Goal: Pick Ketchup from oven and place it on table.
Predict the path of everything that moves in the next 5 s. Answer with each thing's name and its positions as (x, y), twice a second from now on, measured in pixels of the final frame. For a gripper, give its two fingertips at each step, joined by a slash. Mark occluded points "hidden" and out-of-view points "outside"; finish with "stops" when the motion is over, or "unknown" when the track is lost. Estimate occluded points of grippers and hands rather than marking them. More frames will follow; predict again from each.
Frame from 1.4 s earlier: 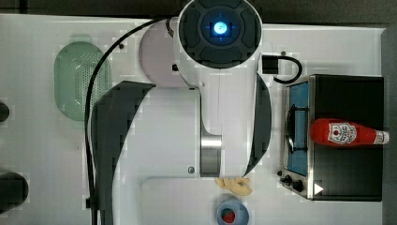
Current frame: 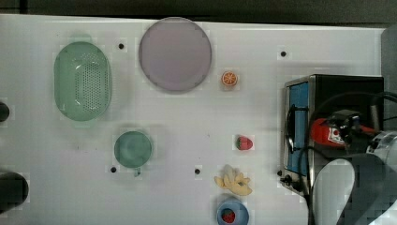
red ketchup bottle: (347, 133) (347, 133) (347, 133) (349, 133) (358, 133) hidden hidden hidden hidden (221, 112) (218, 117)
gripper: (343, 162)/(334, 124) (370, 149)/(367, 113) (346, 148)/(345, 116) (337, 148)/(338, 118) (349, 146)/(349, 123) (354, 138)/(350, 111) (305, 107)/(291, 77) (225, 99)/(206, 78) (215, 127)/(199, 110) (219, 137)/(206, 122) (217, 140)/(200, 120)

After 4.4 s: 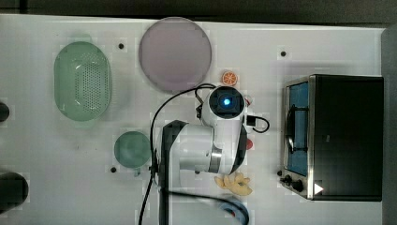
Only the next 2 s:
gripper: (219, 137)/(206, 121) (218, 142)/(201, 122) (217, 119)/(196, 97) (222, 84)/(192, 50) (231, 102)/(195, 64)

